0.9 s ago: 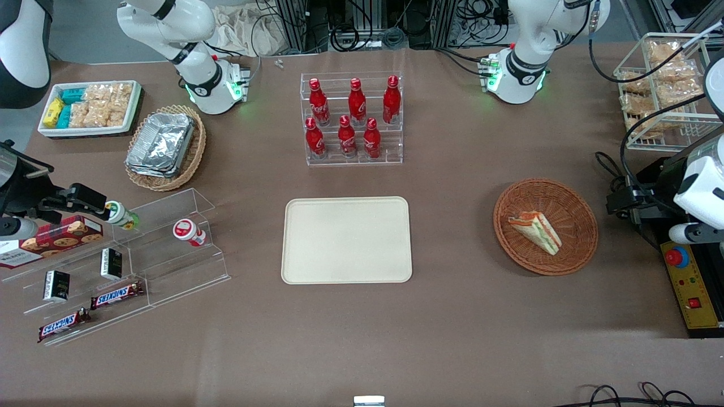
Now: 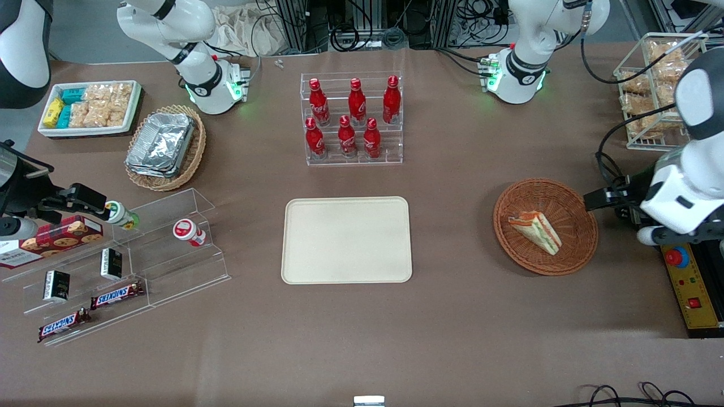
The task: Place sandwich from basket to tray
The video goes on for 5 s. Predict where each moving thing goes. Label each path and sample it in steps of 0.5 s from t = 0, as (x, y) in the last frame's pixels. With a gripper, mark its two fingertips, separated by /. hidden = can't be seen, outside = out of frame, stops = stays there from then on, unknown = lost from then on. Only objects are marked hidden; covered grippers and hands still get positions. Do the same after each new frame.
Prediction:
wrapped triangular sandwich: (536, 232) (536, 232) (536, 232) (536, 232) (536, 232) (534, 230) (529, 225) (505, 218) (451, 219) (403, 232) (393, 236)
gripper: (585, 208)/(627, 203) (541, 220)/(577, 210) (537, 232)/(567, 217) (533, 237)/(557, 219) (531, 235)/(553, 217) (528, 233)/(547, 217) (531, 227)/(536, 222) (512, 214)/(517, 211) (448, 205)/(454, 204) (395, 221)/(400, 221) (386, 227)/(395, 227)

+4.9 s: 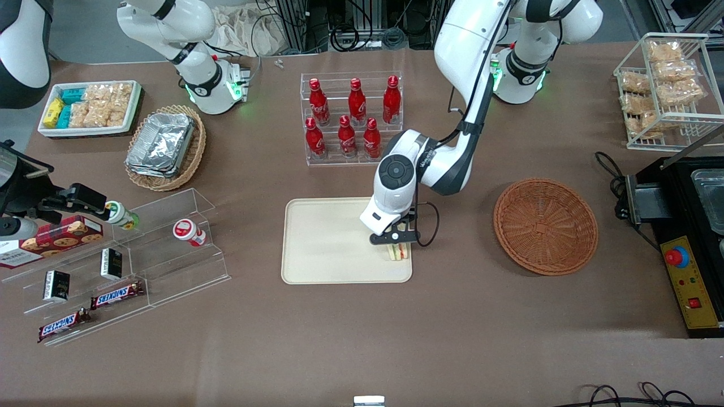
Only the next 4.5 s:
gripper: (388, 227)/(394, 226) (379, 224)/(406, 221) (439, 211)/(475, 210) (503, 205)/(542, 201) (519, 205)/(559, 199) (557, 208)/(595, 197) (587, 209)/(623, 194) (595, 209)/(634, 200) (599, 203)/(639, 197) (592, 196)/(632, 191)

